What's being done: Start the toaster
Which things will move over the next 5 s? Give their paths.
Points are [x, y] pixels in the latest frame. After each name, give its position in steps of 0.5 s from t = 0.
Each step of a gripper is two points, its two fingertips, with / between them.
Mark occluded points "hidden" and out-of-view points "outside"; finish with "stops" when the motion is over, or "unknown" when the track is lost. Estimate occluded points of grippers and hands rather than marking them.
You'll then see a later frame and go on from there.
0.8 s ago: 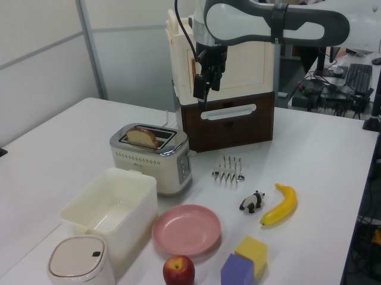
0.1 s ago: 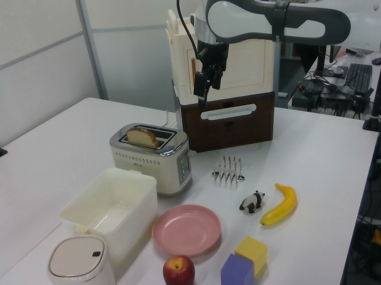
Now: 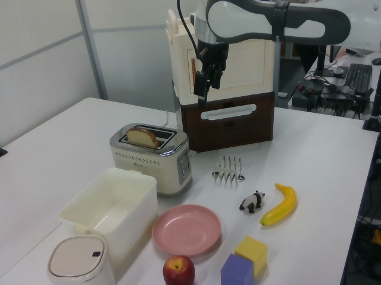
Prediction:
gripper: [215, 88]/[203, 104] [215, 91]/[204, 107] [211, 101]/[208, 106] [210, 106]/[210, 106] [203, 124]/[203, 124] [194, 142]/[194, 142] [191, 149]/[191, 149] [192, 150]/[192, 150] [193, 150]/[192, 150] [193, 151]/[193, 151] [194, 154]/[194, 155]

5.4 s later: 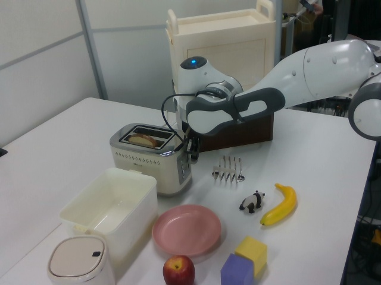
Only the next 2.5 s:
toaster lever: [193, 163] [193, 169] [193, 170] [192, 159] [192, 153] [192, 153]
gripper: [195, 157]/[195, 158] [196, 164]/[196, 164] [196, 164]/[196, 164] [195, 157]/[195, 157] [206, 124]/[206, 125] [211, 109]/[210, 110]

